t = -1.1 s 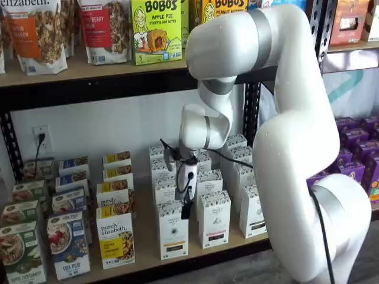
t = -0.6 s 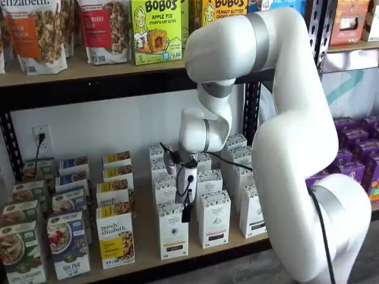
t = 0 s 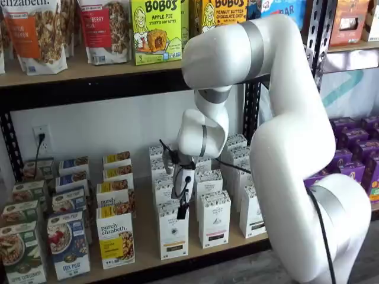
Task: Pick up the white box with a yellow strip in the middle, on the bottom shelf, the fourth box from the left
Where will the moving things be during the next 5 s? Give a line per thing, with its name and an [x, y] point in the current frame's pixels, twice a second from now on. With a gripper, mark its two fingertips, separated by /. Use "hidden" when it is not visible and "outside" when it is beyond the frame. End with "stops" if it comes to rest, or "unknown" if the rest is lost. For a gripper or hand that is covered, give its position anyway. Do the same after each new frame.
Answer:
gripper: [181, 216]/[175, 198] [180, 214]/[175, 196] [181, 214]/[176, 196] [181, 214]/[175, 197] [182, 216]/[177, 200] [181, 220]/[176, 203] [181, 221]/[176, 204] [181, 222]/[176, 207] [179, 222]/[176, 209] stops

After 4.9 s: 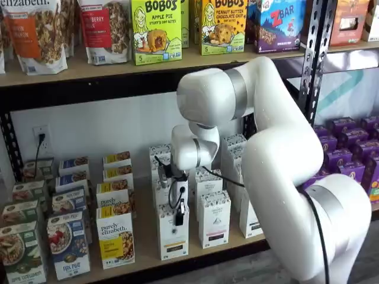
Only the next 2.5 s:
white box with yellow strip: [174, 230] [175, 231] [178, 235] [181, 240] [185, 242] [190, 243]
gripper: [179, 220]/[175, 210] [180, 220]/[177, 209] [181, 224]/[178, 213] [185, 229]/[181, 218] [190, 230]/[186, 217] [196, 230]/[192, 217]

